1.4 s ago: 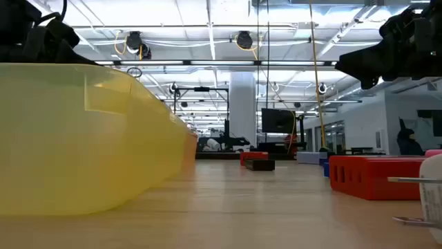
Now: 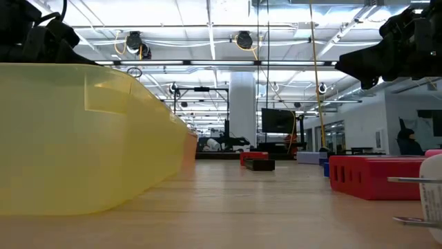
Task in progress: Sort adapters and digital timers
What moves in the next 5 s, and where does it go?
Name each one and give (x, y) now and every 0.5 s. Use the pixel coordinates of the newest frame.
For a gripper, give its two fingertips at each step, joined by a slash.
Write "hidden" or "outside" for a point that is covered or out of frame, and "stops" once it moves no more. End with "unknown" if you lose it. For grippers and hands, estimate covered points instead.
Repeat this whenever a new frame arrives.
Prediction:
lavender power adapter: (311, 158) (311, 158) (311, 158) (311, 158) (311, 158) (311, 158) (311, 158) (306, 158) (269, 86) (237, 43) (236, 39)
robot's left gripper: (118, 87)/(110, 76) (118, 87)/(110, 76) (118, 87)/(110, 76) (118, 87)/(110, 76) (118, 87)/(110, 76) (118, 87)/(110, 76) (118, 87)/(110, 76) (118, 86)/(110, 75) (119, 86)/(116, 69) (129, 76)/(130, 57) (172, 61)/(176, 51)
robot's right gripper: (341, 65)/(337, 71) (341, 65)/(337, 71) (341, 58)/(337, 65) (336, 66)/(334, 74) (321, 121)/(330, 126) (316, 145)/(326, 145) (312, 158)/(322, 156) (311, 158)/(315, 158) (274, 83)/(275, 87) (244, 48)/(247, 47) (243, 45)/(246, 43)

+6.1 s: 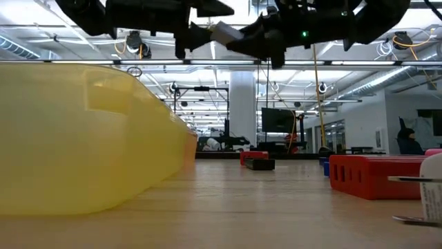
lavender power adapter: (228, 35) (225, 35) (225, 35) (213, 35) (170, 47) (140, 71) hidden hidden hidden hidden hidden
robot's left gripper: (226, 36)/(234, 16) (227, 43)/(235, 22) (229, 38)/(233, 28) (216, 35)/(221, 29) (169, 50)/(173, 46) (142, 78)/(146, 75) (133, 104)/(137, 102) (137, 118)/(142, 115) (139, 120)/(146, 117) (143, 115)/(149, 112) (148, 103)/(154, 100)
robot's right gripper: (235, 47)/(238, 40) (231, 41)/(235, 31) (231, 42)/(236, 32) (239, 40)/(248, 34) (261, 21)/(268, 25) (272, 48)/(280, 49) (270, 54)/(275, 59) (270, 50)/(275, 55) (270, 50)/(275, 55) (270, 50)/(274, 55) (284, 60)/(283, 64)

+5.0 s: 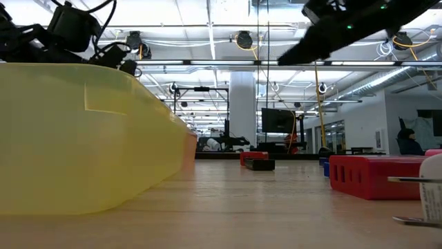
dark blue digital timer: (336, 162) (336, 162) (336, 162) (336, 162) (328, 149) (284, 84) (270, 69) (263, 64) stops
robot's left gripper: (148, 103)/(154, 100) (169, 81)/(174, 67) (173, 76)/(177, 61) (173, 76)/(177, 60) (173, 76)/(177, 60) (174, 75)/(179, 56) (204, 64)/(209, 36) (237, 71)/(246, 49) (250, 65)/(260, 43) (250, 65)/(259, 46) (251, 63)/(257, 50)
robot's right gripper: (284, 60)/(283, 64) (329, 130)/(323, 129) (350, 156)/(342, 151) (355, 160)/(348, 158) (350, 156)/(345, 155) (288, 80)/(287, 78) (280, 72)/(280, 65) (273, 69)/(274, 62) stops

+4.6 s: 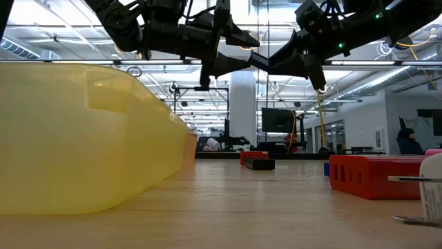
dark blue digital timer: (262, 63) (262, 63) (262, 63) (262, 63) (262, 62) (262, 62) (258, 57) (241, 42) (201, 26) (139, 31) (105, 58)
robot's left gripper: (250, 65)/(259, 46) (250, 63)/(256, 52) (250, 64)/(256, 52) (248, 68)/(258, 48) (250, 65)/(257, 50) (252, 61)/(256, 52) (252, 54)/(254, 51) (242, 37)/(244, 34) (185, 20)/(183, 16) (112, 37)/(105, 32) (83, 67)/(76, 62)
robot's right gripper: (273, 69)/(274, 62) (273, 69)/(274, 62) (273, 69)/(273, 62) (273, 69)/(273, 62) (272, 68)/(273, 61) (272, 68)/(273, 61) (273, 59)/(276, 54) (296, 19)/(296, 25) (313, 11)/(307, 24) (321, 3)/(315, 16) outside/(317, 11)

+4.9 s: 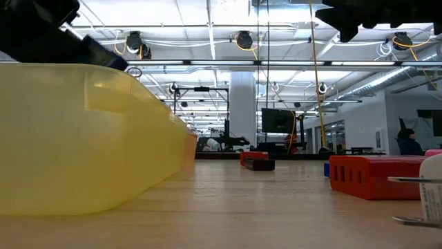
pink power adapter: (437, 160) (437, 160) (437, 160) (437, 160) (437, 160) (437, 160) (437, 160) (437, 160) (436, 160) (404, 137) (364, 108)
robot's left gripper: (86, 59)/(79, 54) (70, 105)/(65, 101) (82, 110)/(64, 91) (83, 107)/(63, 83) (92, 75)/(67, 47) (97, 76)/(76, 51) (98, 77)/(76, 53) (100, 77)/(79, 54) (100, 77)/(79, 54) (100, 77)/(80, 54) (103, 77)/(86, 56)
robot's right gripper: (324, 1)/(317, 13) outside/(318, 11) outside/(317, 13) (319, 8)/(313, 20) outside outside (424, 103)/(392, 107) outside/(421, 146) outside/(431, 148) outside/(422, 144) (371, 99)/(363, 101)

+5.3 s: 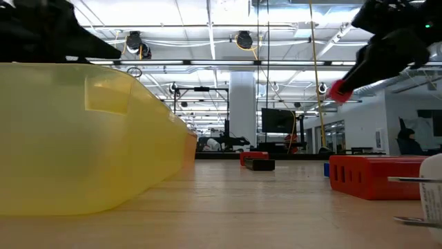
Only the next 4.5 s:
pink power adapter: (340, 91) (320, 82) (300, 72) (289, 57) (277, 41) (270, 34) stops
robot's left gripper: (121, 76)/(120, 57) (154, 98)/(159, 82) (160, 104)/(166, 85) (207, 89)/(215, 67) (242, 55)/(246, 27) (242, 64)/(247, 38) (241, 67)/(247, 42) (248, 50)/(253, 23) (256, 56)/(262, 30) (282, 46)/(286, 17)
robot's right gripper: (340, 85)/(338, 84) (314, 87)/(318, 85) (296, 67)/(298, 71) (292, 55)/(291, 58) (280, 34)/(278, 36) (273, 34)/(272, 35) (277, 33)/(276, 36) stops

